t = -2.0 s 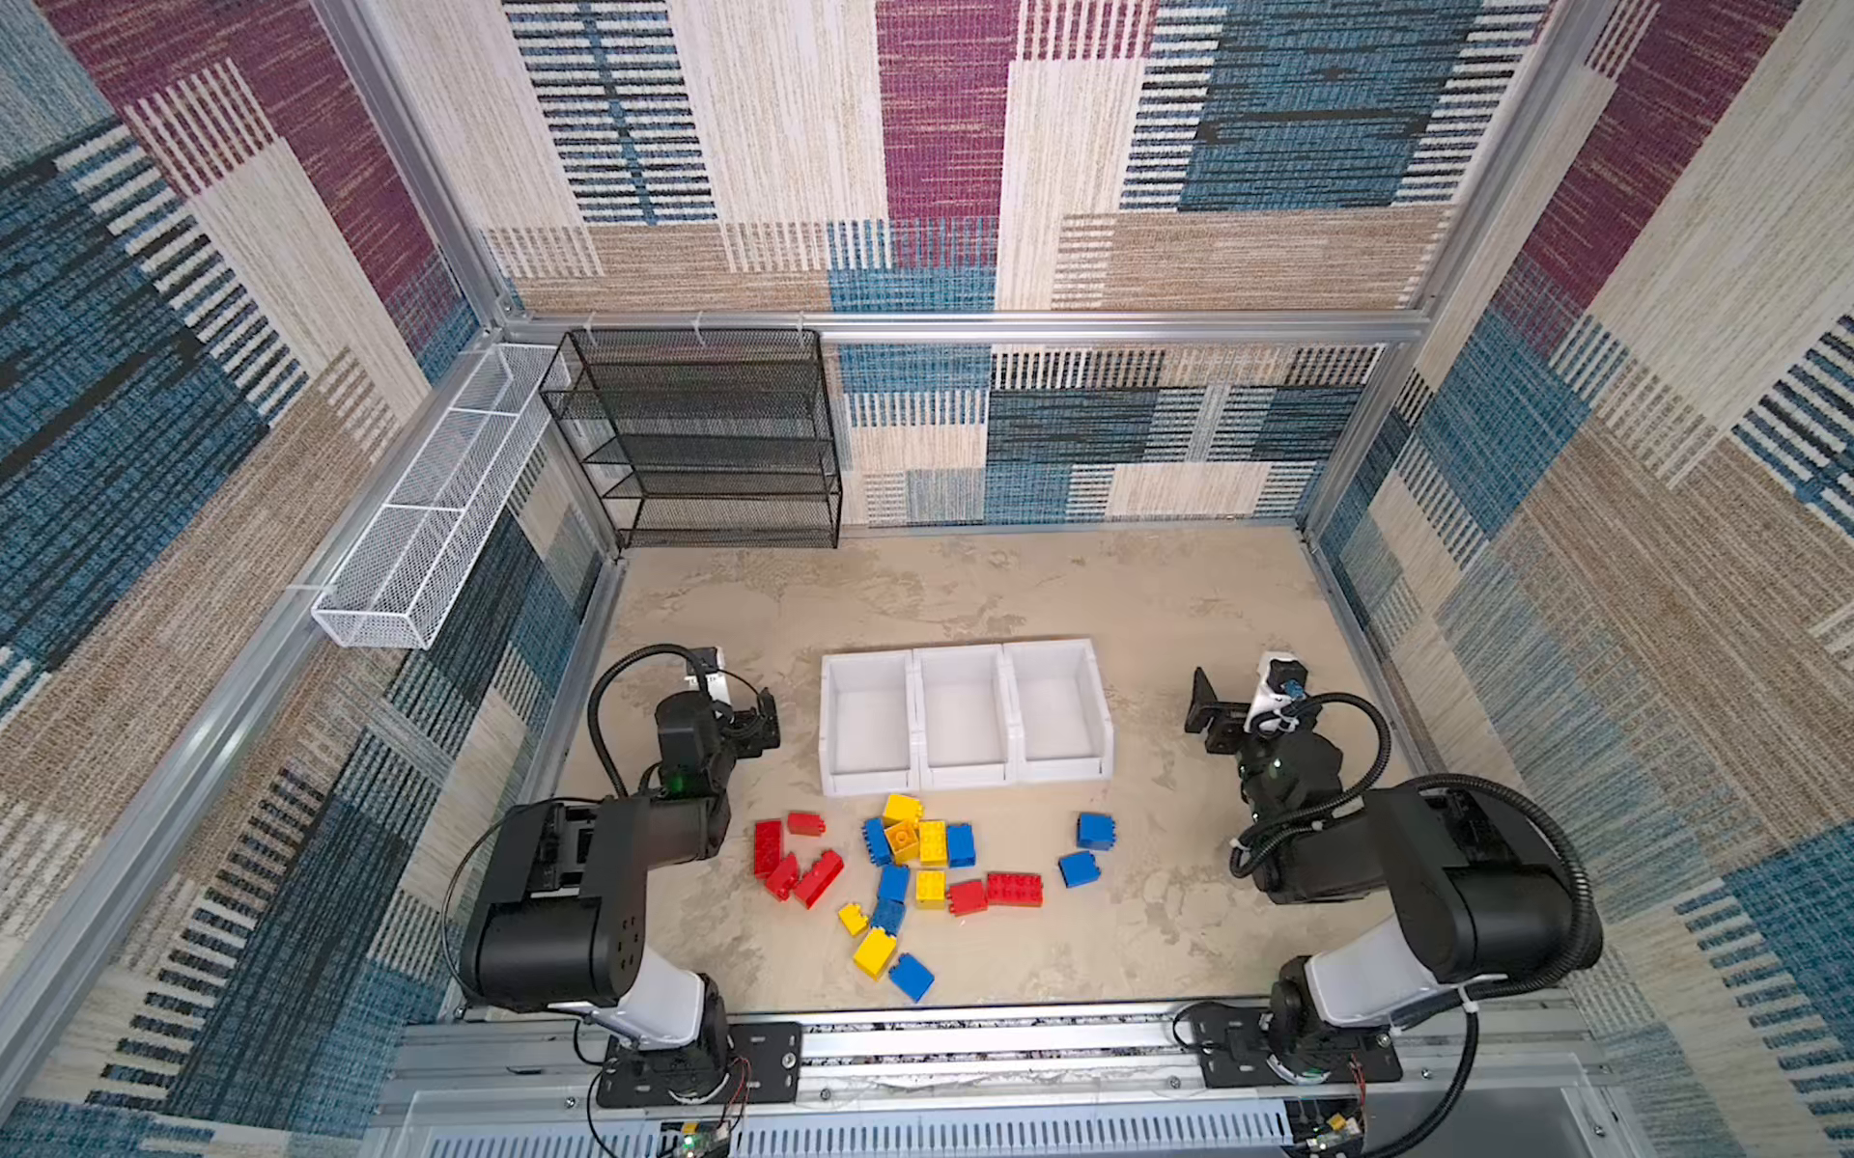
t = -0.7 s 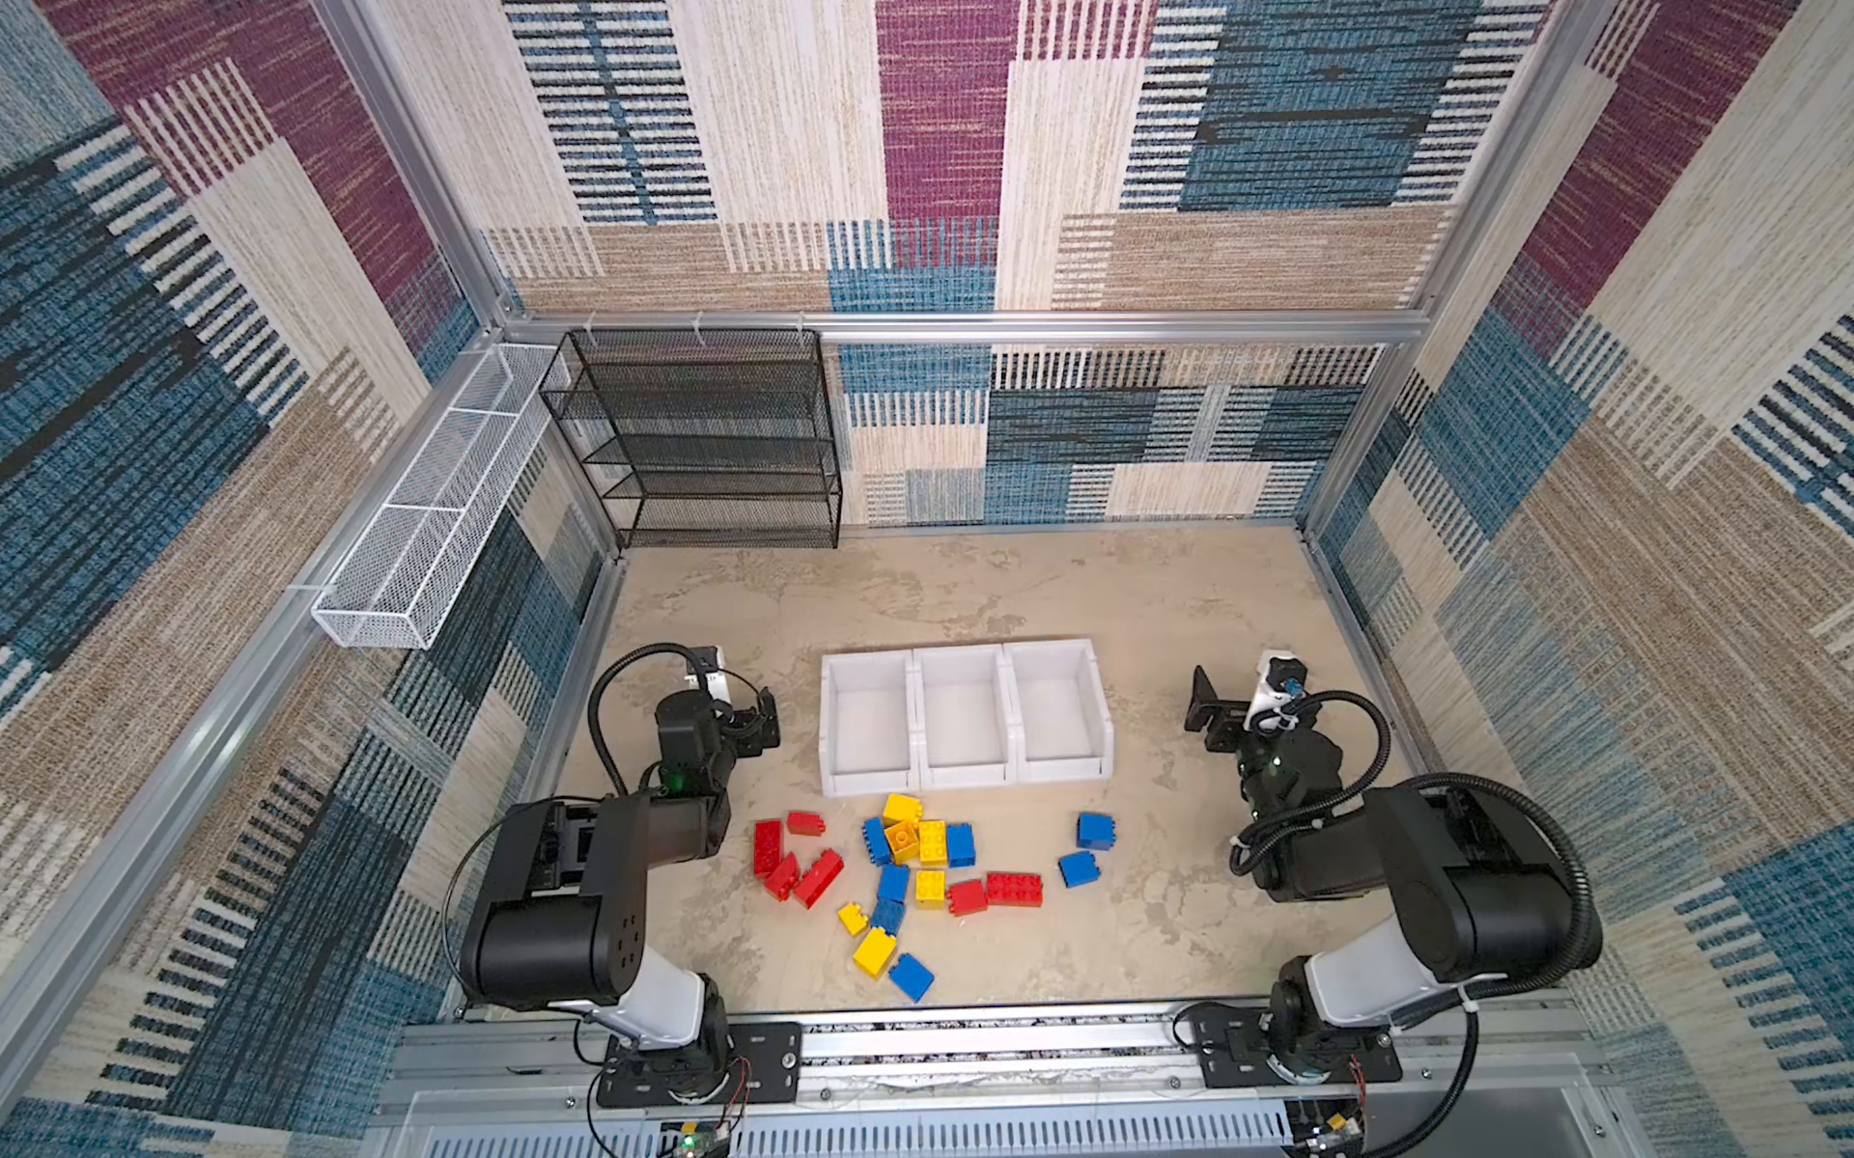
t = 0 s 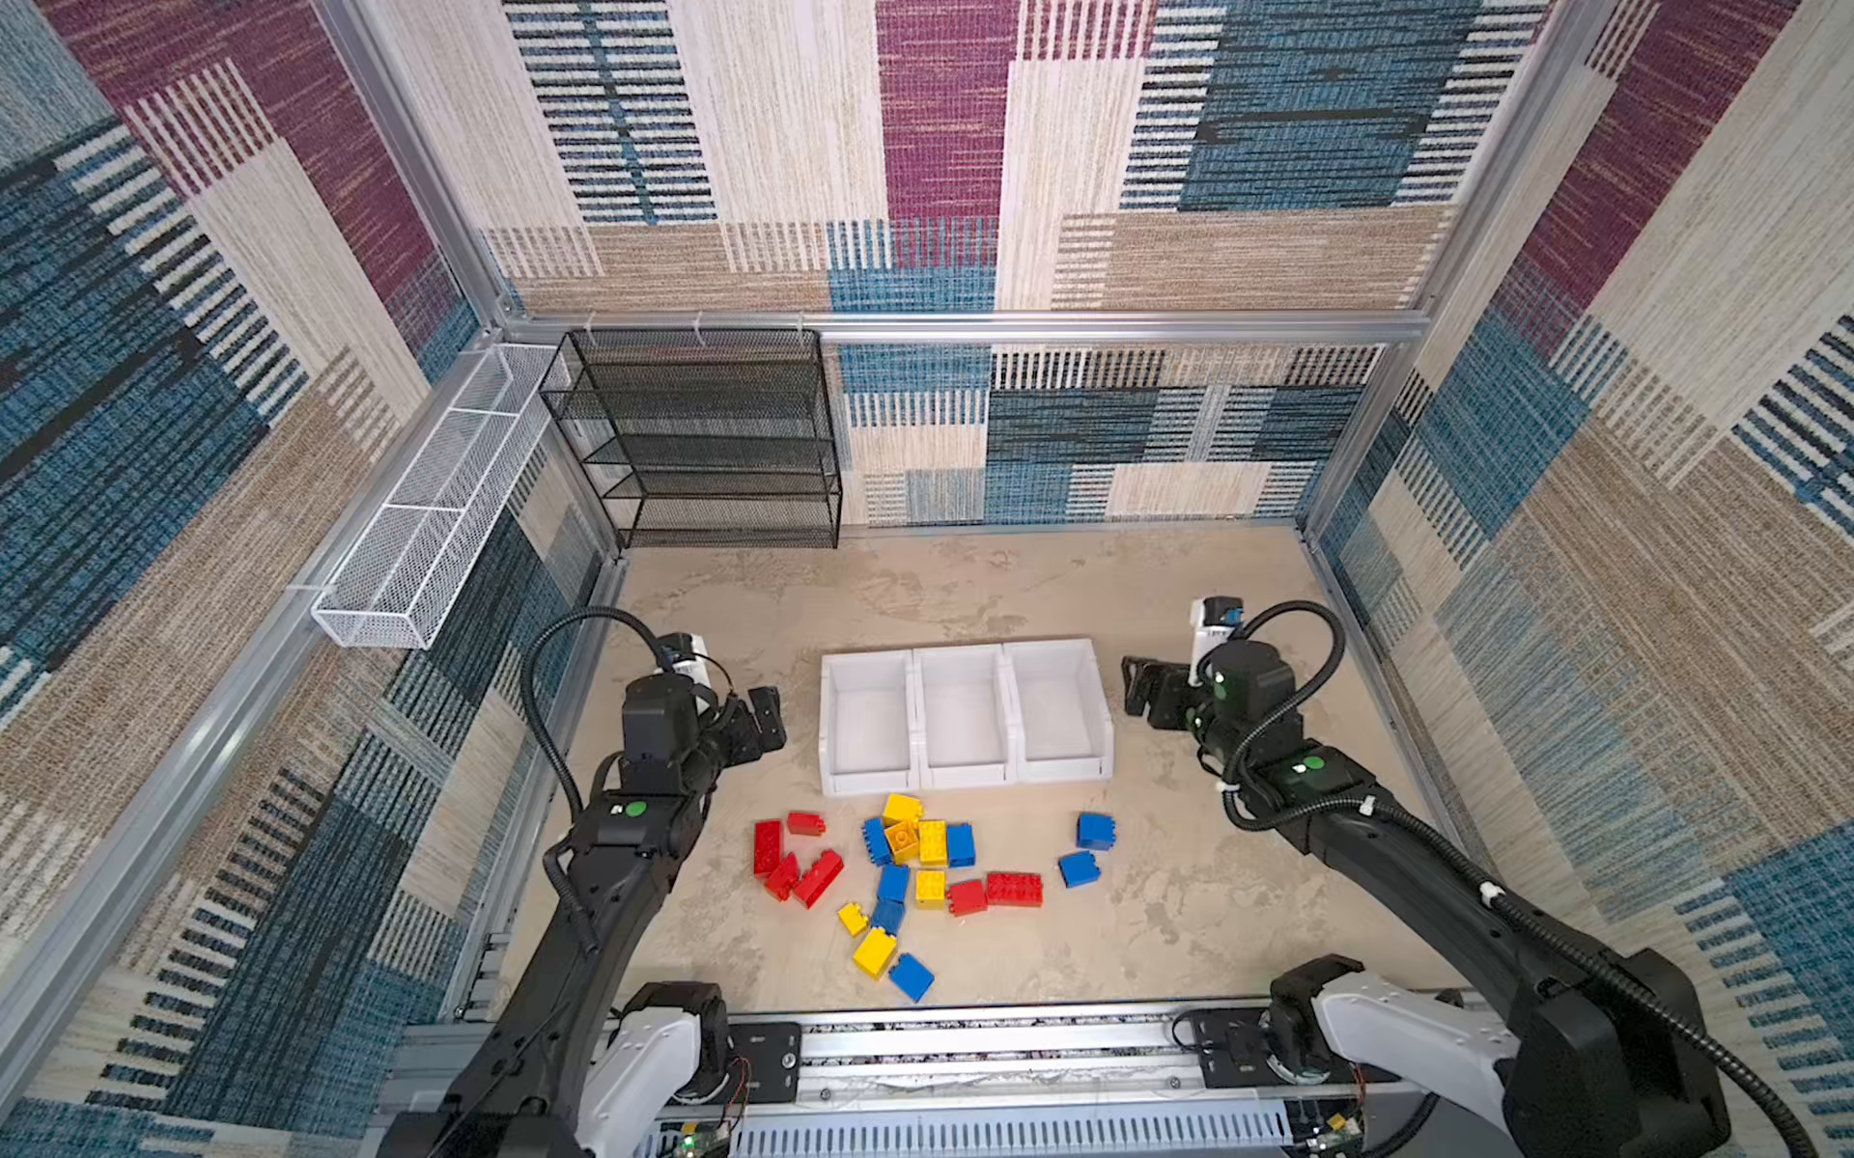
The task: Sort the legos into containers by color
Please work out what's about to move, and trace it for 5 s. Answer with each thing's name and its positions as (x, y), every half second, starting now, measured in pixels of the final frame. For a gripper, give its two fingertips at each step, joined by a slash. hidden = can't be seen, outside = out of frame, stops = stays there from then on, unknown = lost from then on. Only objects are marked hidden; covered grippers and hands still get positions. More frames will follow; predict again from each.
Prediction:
blue lego brick: (1095, 831) hidden hidden hidden hidden hidden (956, 727) stops
robot's left gripper: (703, 713)/(775, 695) (722, 770)/(790, 748) (729, 779)/(794, 755) (730, 781)/(795, 757) (742, 787)/(804, 764) (751, 794)/(812, 773) (750, 810)/(809, 792) (748, 839)/(799, 824) (745, 852)/(789, 839) (759, 844)/(789, 836) (775, 811)/(793, 807)
robot's right gripper: (1122, 665)/(1187, 670) (1075, 818)/(1138, 817) (1076, 831)/(1115, 830) (1055, 789)/(1088, 788) (951, 697)/(982, 690) (938, 723)/(975, 712) (948, 710)/(991, 699) (981, 728)/(1027, 719) (985, 731)/(1031, 724) (992, 737)/(1038, 730) (1001, 734)/(1047, 729)

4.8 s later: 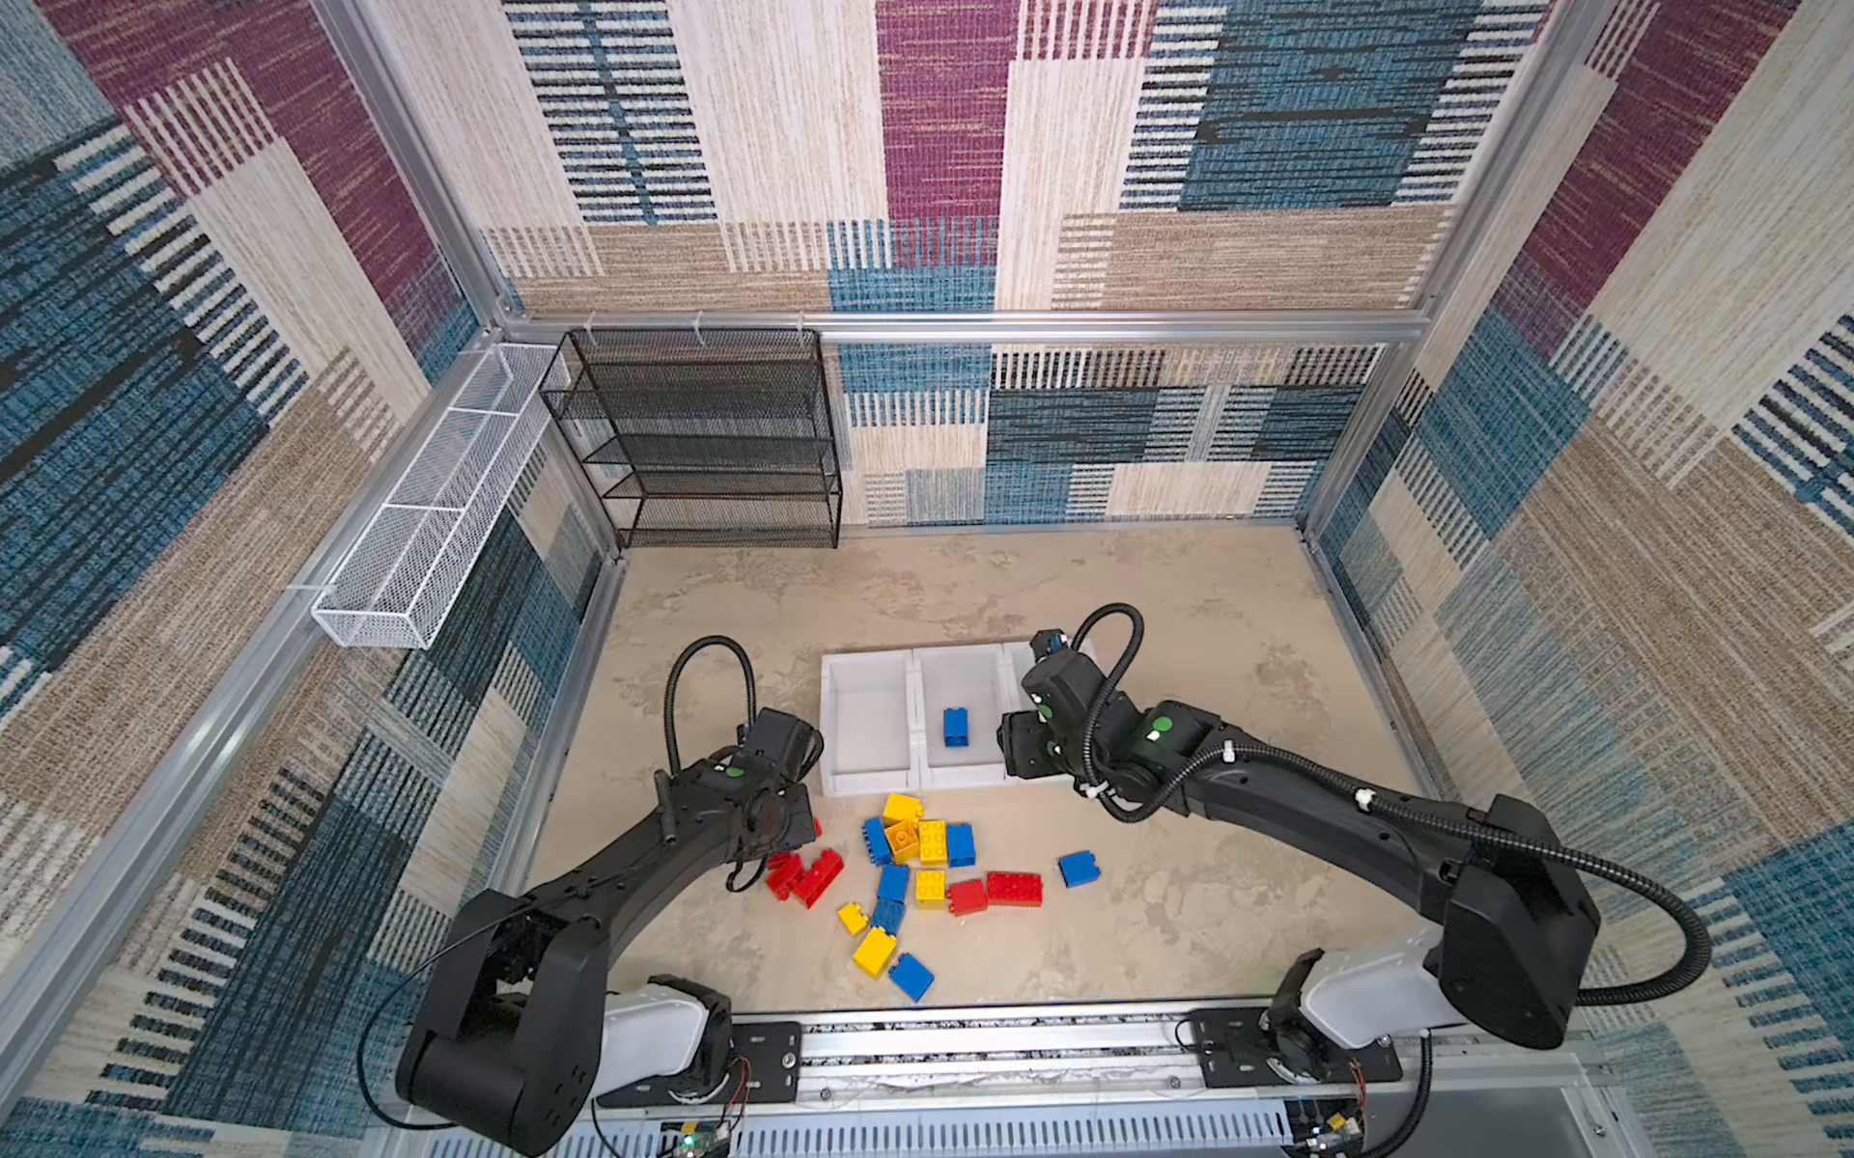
dark yellow lego brick: (904, 842) (904, 842) (904, 842) (904, 842) (904, 842) (904, 842) hidden hidden hidden hidden (1046, 738)
robot's left gripper: (771, 835)/(786, 831) (808, 722)/(828, 719) (856, 713)/(877, 710) (838, 709)/(877, 704) (802, 755)/(846, 748) (780, 773)/(827, 763) (774, 777)/(822, 766) (770, 786)/(818, 775) stops
robot's right gripper: (998, 737)/(1044, 731) (1005, 732)/(1051, 727) (1018, 735)/(1065, 732) (1018, 739)/(1066, 735) (1007, 751)/(1053, 746) (949, 790)/(992, 776) (898, 826)/(936, 806) (887, 846)/(920, 826) (896, 848)/(918, 833) (939, 749)/(962, 739) (1054, 718)/(1079, 715)

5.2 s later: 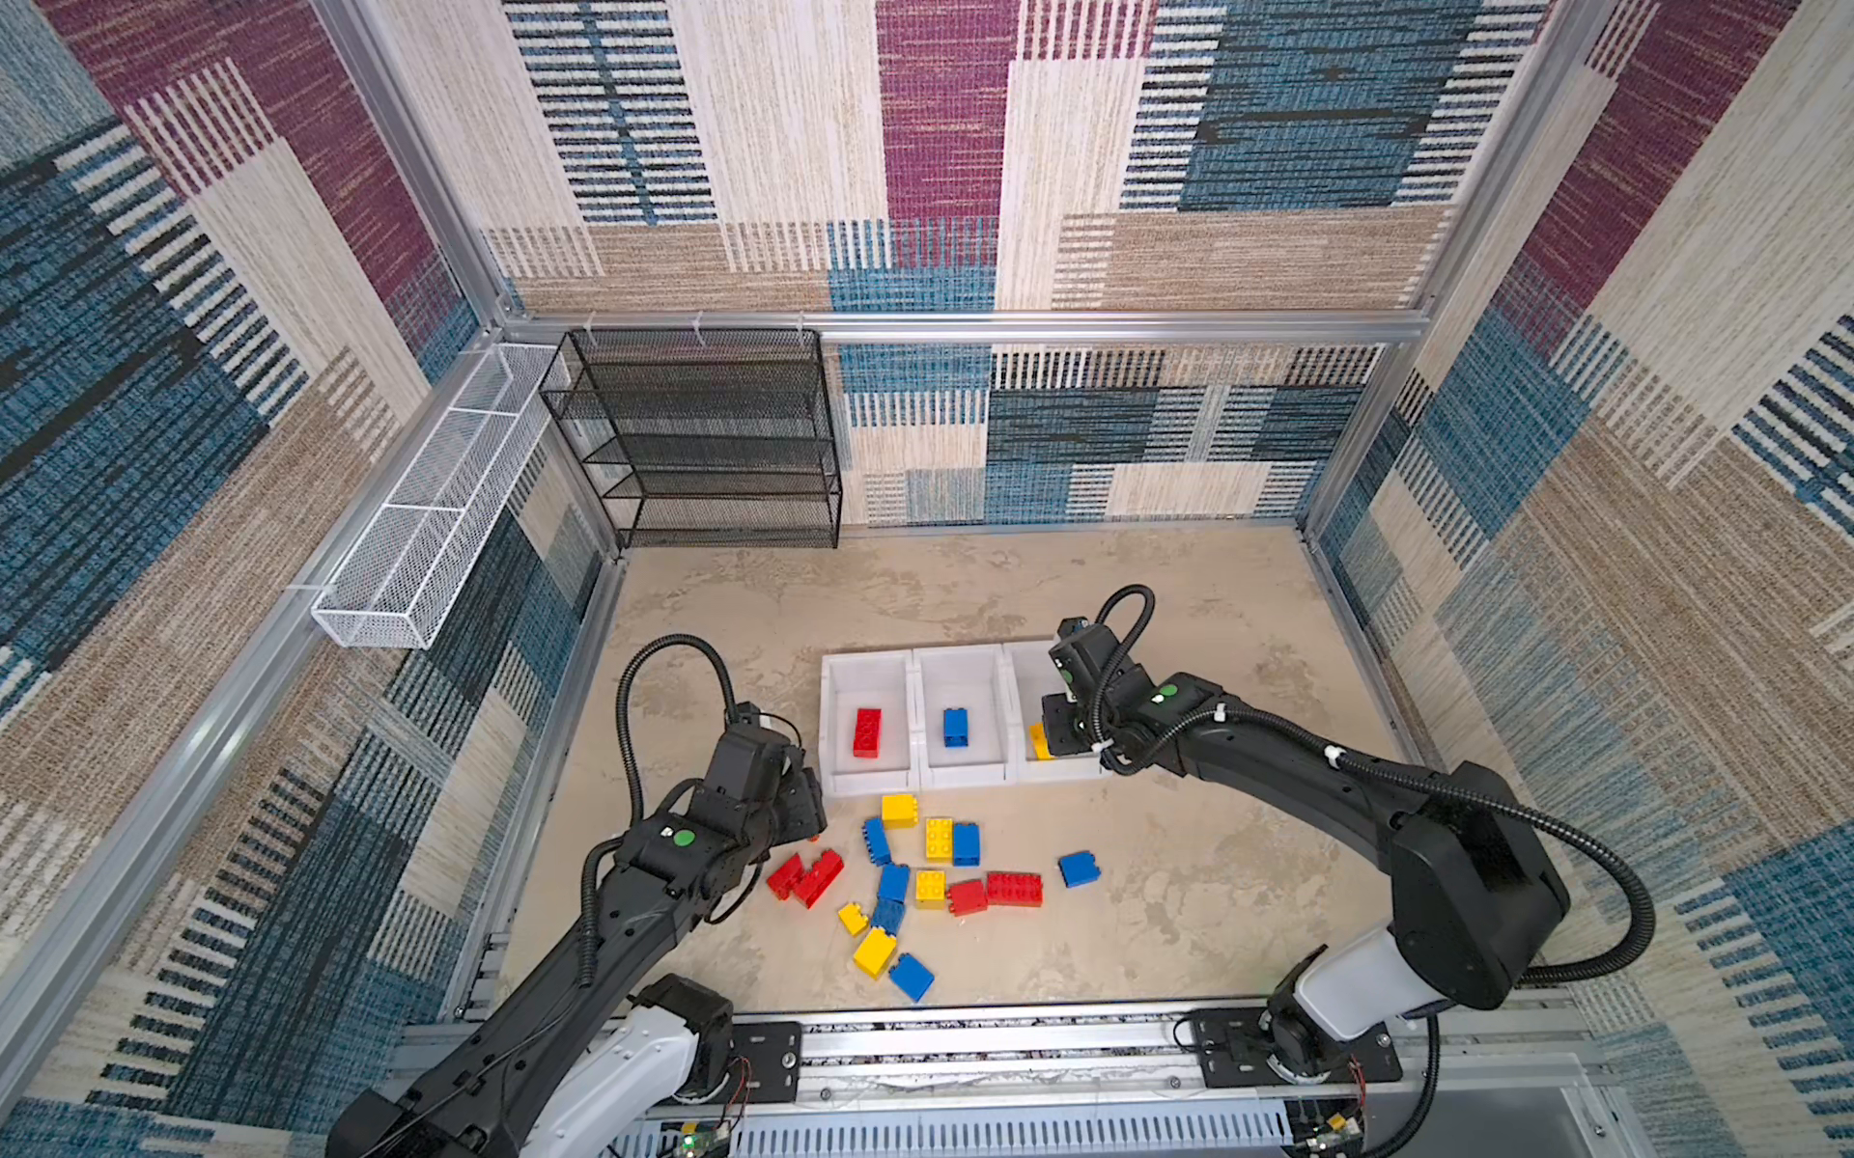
long red lego brick: (820, 874) (820, 874) (820, 874) (820, 874) (820, 876) (822, 879) (830, 880) hidden hidden (887, 731) (889, 735)
robot's left gripper: (769, 803)/(818, 790) (768, 814)/(816, 800) (774, 836)/(814, 825) (797, 847)/(831, 841) (816, 857)/(847, 856) (815, 859)/(850, 859) (819, 870)/(844, 870) (835, 855)/(851, 855) (853, 734)/(870, 734) (869, 717)/(899, 717) (850, 738)/(885, 737)
robot's right gripper: (1045, 721)/(1077, 717) (1046, 717)/(1086, 713) (1052, 725)/(1092, 722) (1053, 730)/(1093, 727) (1052, 731)/(1092, 729) (1053, 735)/(1093, 733) (1056, 739)/(1096, 738) (1057, 739)/(1098, 738) (1061, 736)/(1101, 735) (1071, 742)/(1112, 742) (1074, 752)/(1116, 752)

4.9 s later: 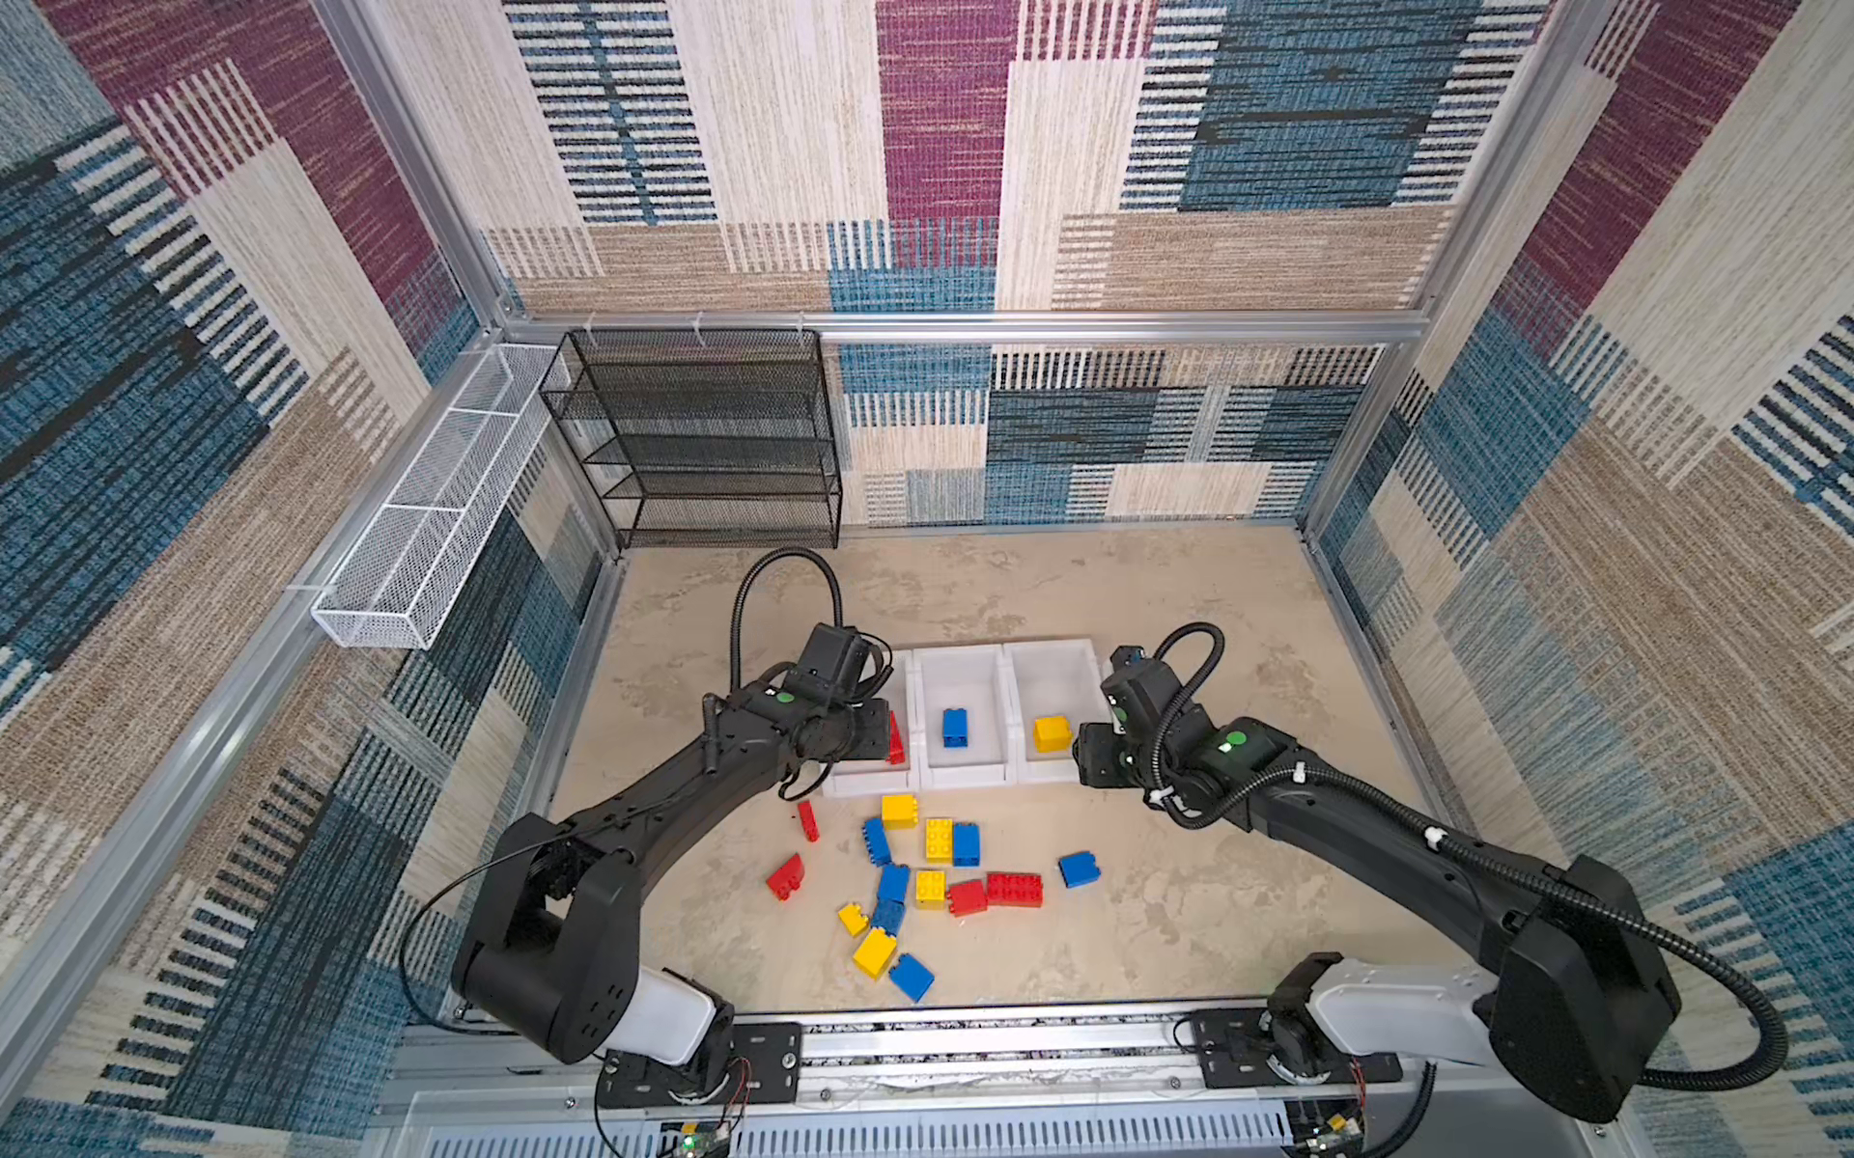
blue lego brick: (968, 842) (968, 842) (968, 842) hidden hidden hidden hidden (970, 750) stops
robot's left gripper: (853, 733)/(888, 732) (821, 765)/(858, 762) (789, 786)/(828, 779) (787, 791)/(825, 783) (787, 792)/(826, 784) (785, 792)/(824, 785) (781, 802)/(820, 793) (774, 818)/(814, 808) (765, 834)/(808, 824) (767, 857)/(814, 848) (781, 891)/(815, 885)
robot's right gripper: (1074, 750)/(1115, 751) (1065, 761)/(1105, 760) (988, 806)/(1027, 797) (945, 839)/(983, 825) (959, 849)/(985, 840) (958, 805)/(980, 797) (967, 724)/(990, 718) (959, 711)/(1002, 699) (978, 724)/(1024, 712) (990, 737)/(1038, 728) (997, 745)/(1044, 736)

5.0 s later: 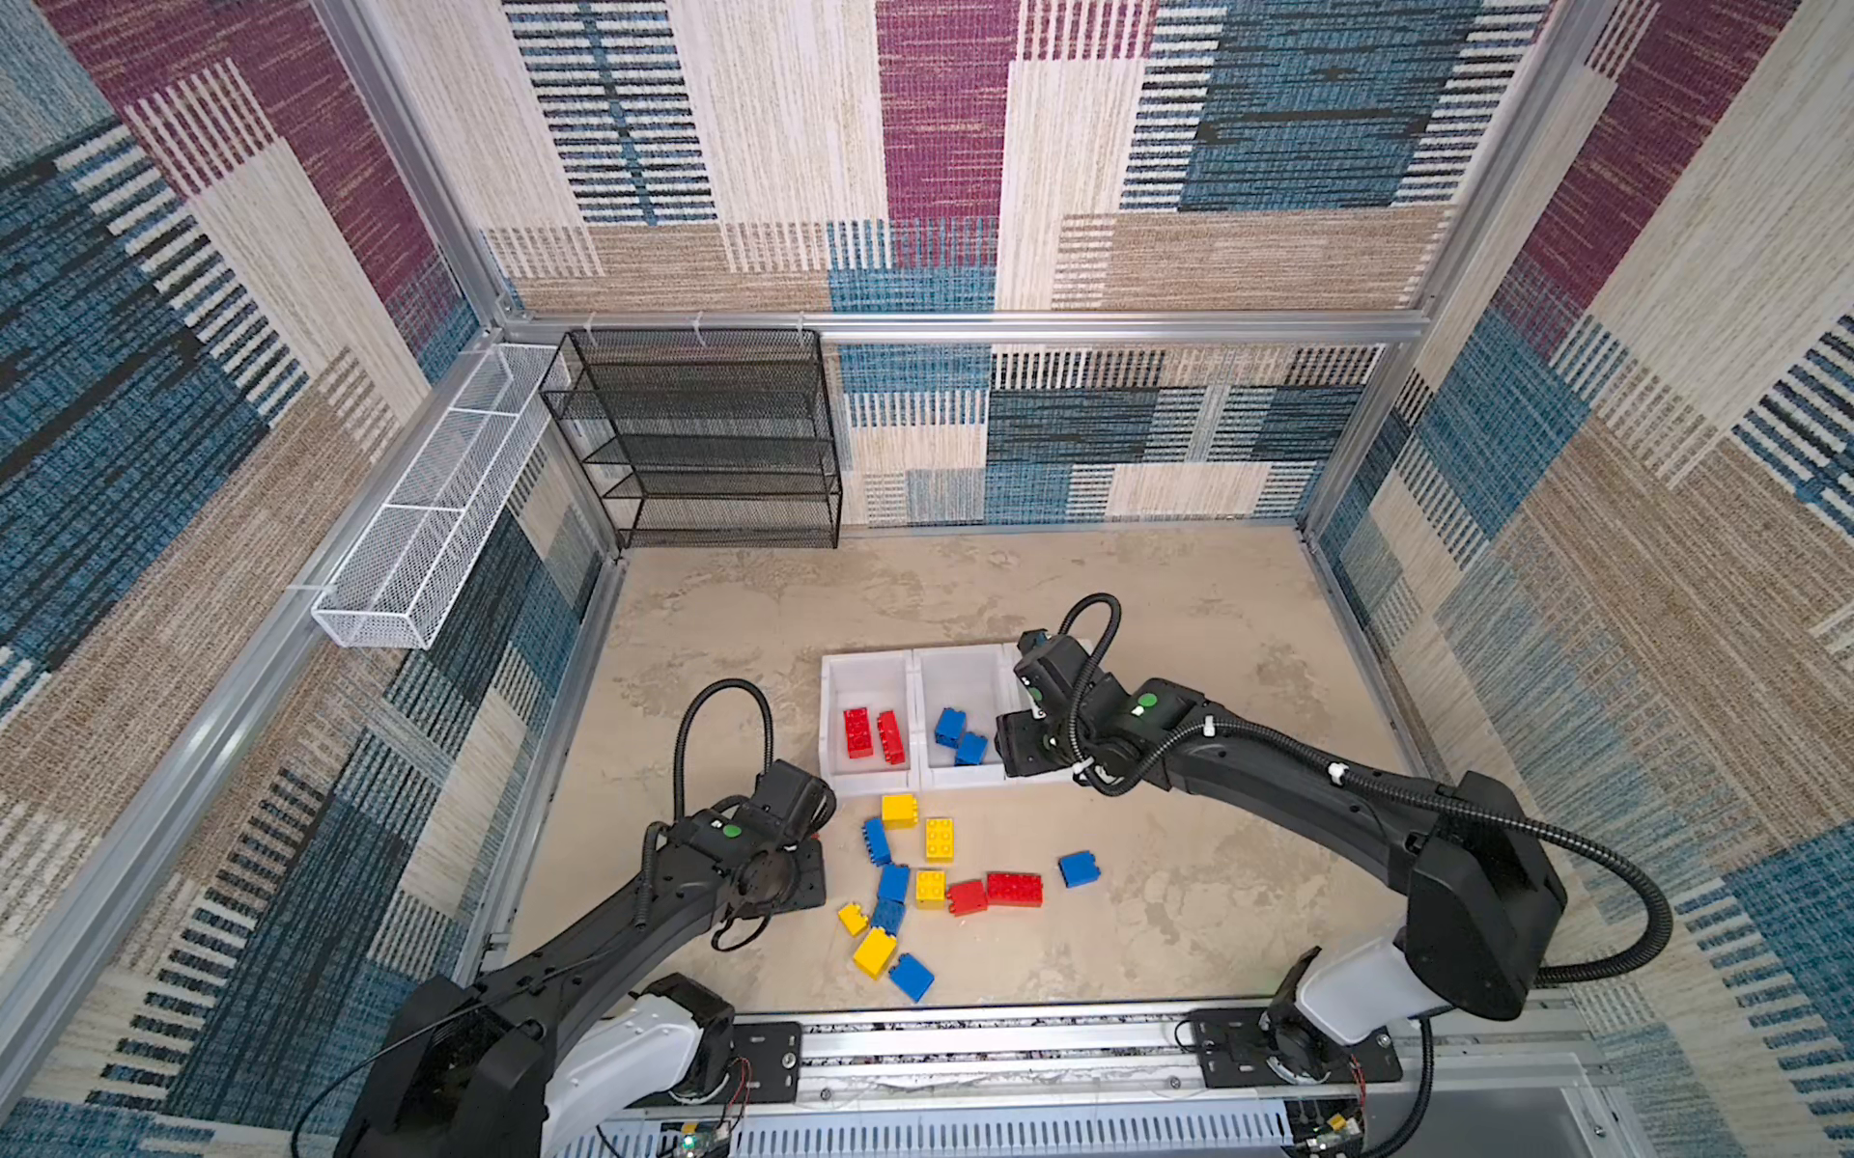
robot's left gripper: (779, 891)/(816, 885) (804, 874)/(821, 871) (859, 750)/(874, 748) (856, 747)/(888, 744) (835, 769)/(870, 764) (817, 781)/(854, 776) (793, 793)/(832, 786) (788, 800)/(828, 793) stops
robot's right gripper: (997, 745)/(1044, 736) (994, 744)/(1041, 736) (993, 736)/(1040, 728) (1009, 746)/(1057, 740) (1007, 750)/(1054, 744) (981, 767)/(1028, 758) (926, 822)/(970, 805) (919, 836)/(958, 819) (946, 842)/(969, 832) (994, 765)/(1018, 759) (1043, 704)/(1066, 700)

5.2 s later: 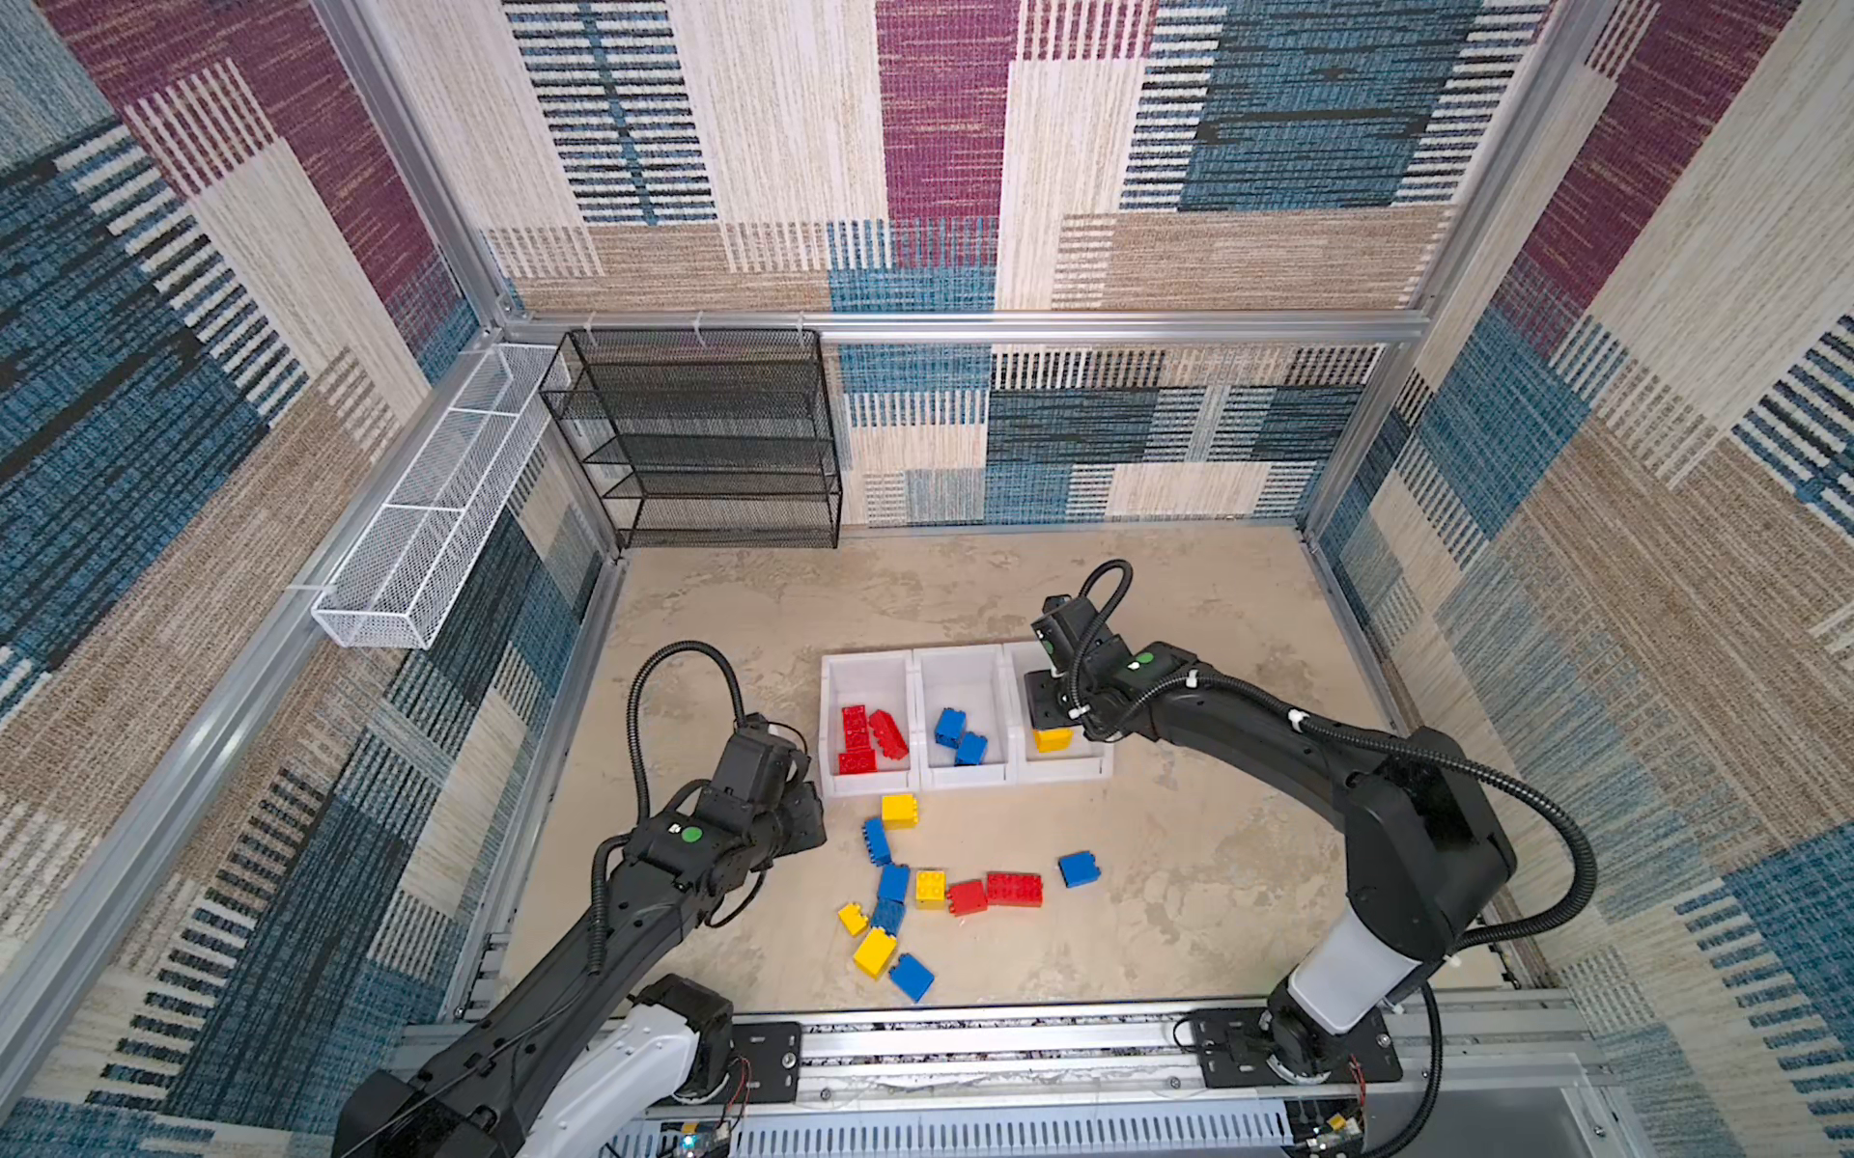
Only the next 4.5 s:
robot's left gripper: (780, 818)/(820, 808) (781, 821)/(821, 810) (787, 829)/(821, 821) (797, 823)/(819, 818) (806, 787)/(817, 785) (858, 735)/(868, 733) (874, 740)/(897, 737) (858, 754)/(886, 750) (835, 762)/(867, 757) (790, 788)/(825, 780)
robot's right gripper: (1030, 700)/(1068, 695) (1035, 701)/(1082, 696) (1049, 722)/(1097, 720) (1054, 727)/(1102, 727) (1058, 727)/(1105, 727) (1062, 726)/(1107, 727) (1069, 733)/(1115, 735) (1069, 739)/(1116, 741) (1049, 758)/(1095, 757) (921, 843)/(967, 824)

